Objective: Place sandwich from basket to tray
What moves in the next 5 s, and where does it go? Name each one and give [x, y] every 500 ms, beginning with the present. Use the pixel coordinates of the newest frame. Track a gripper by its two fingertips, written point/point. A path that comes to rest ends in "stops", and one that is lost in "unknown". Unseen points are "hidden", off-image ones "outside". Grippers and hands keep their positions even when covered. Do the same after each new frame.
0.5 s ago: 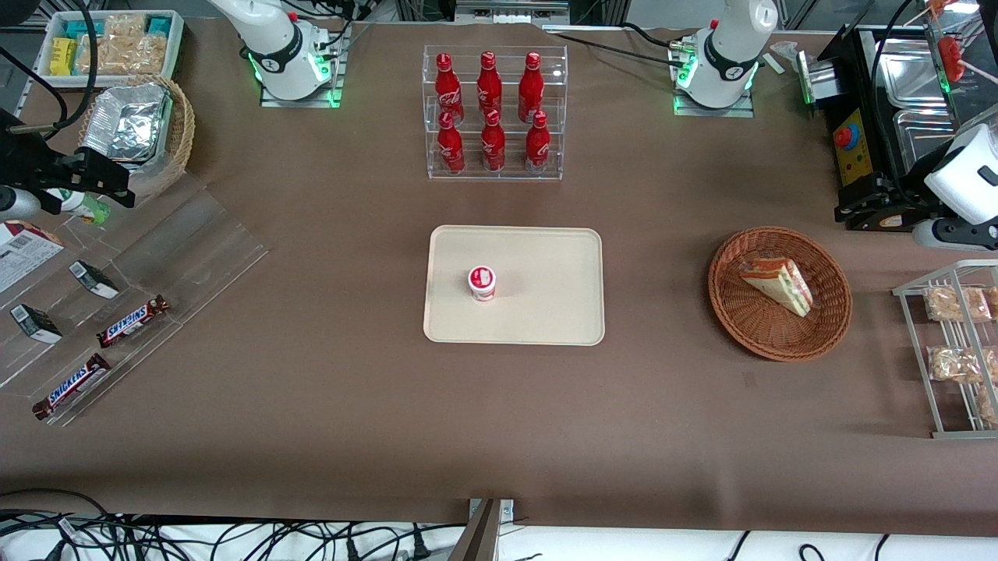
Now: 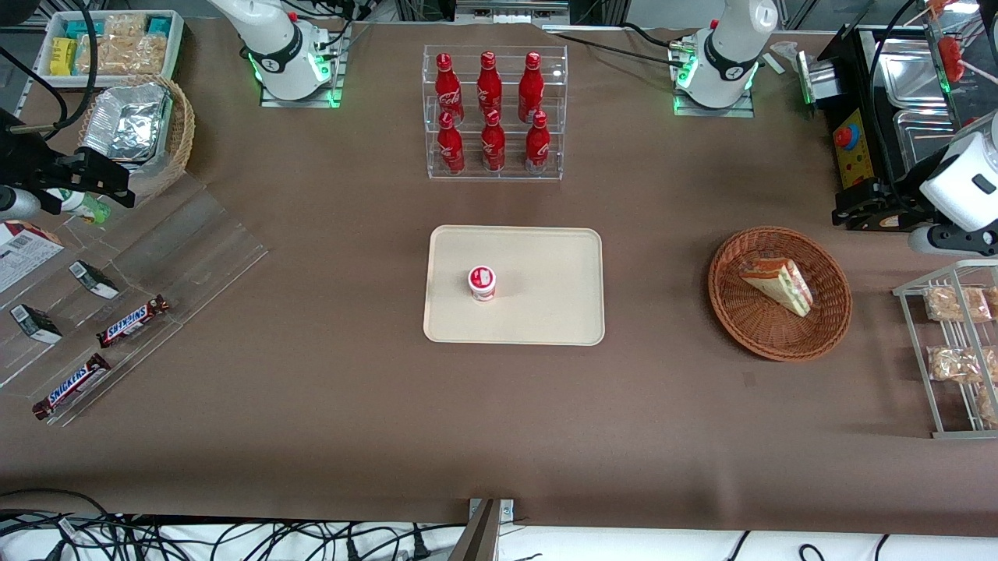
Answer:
gripper: [836, 220]/[897, 224] [840, 242]/[898, 232] [827, 270]/[873, 246] [807, 288]/[842, 259] [786, 289]/[815, 261] [787, 290]/[813, 261] [776, 296]/[799, 266] [768, 300]/[790, 271] [769, 295]/[780, 279] [775, 289]/[782, 281] [786, 289]/[795, 282]

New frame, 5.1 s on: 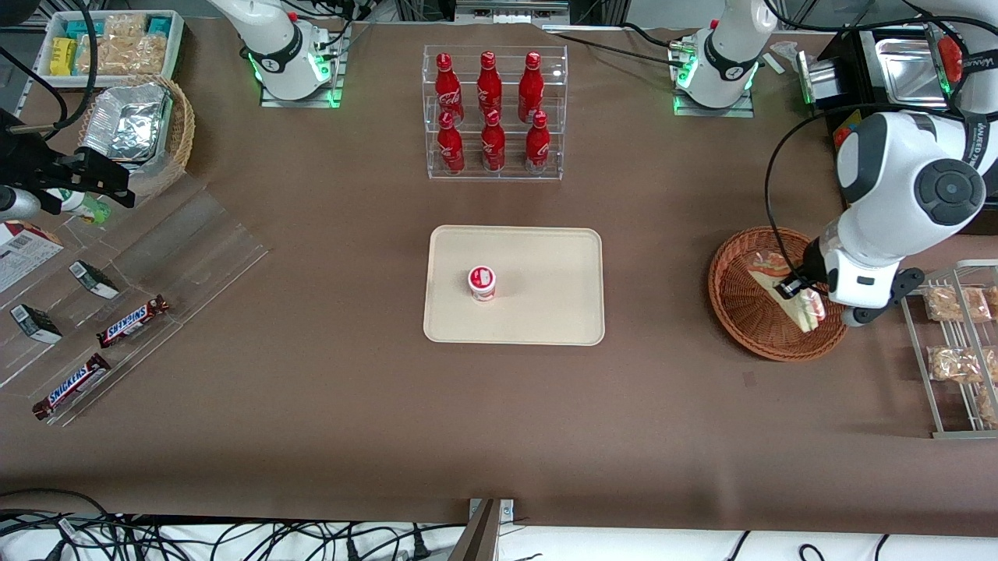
wrapped triangular sandwich: [792, 295] [720, 288] [648, 282] [584, 277] [566, 277] stops
gripper: [781, 289]/[789, 283] [709, 286]/[720, 282] [608, 258]/[621, 258] [575, 261]/[587, 261] [559, 267]/[570, 268] [554, 270]/[567, 270] [543, 272]/[574, 272] [549, 289]/[592, 284] [612, 310]/[659, 294] [693, 293]/[745, 278] [764, 258]/[821, 250]

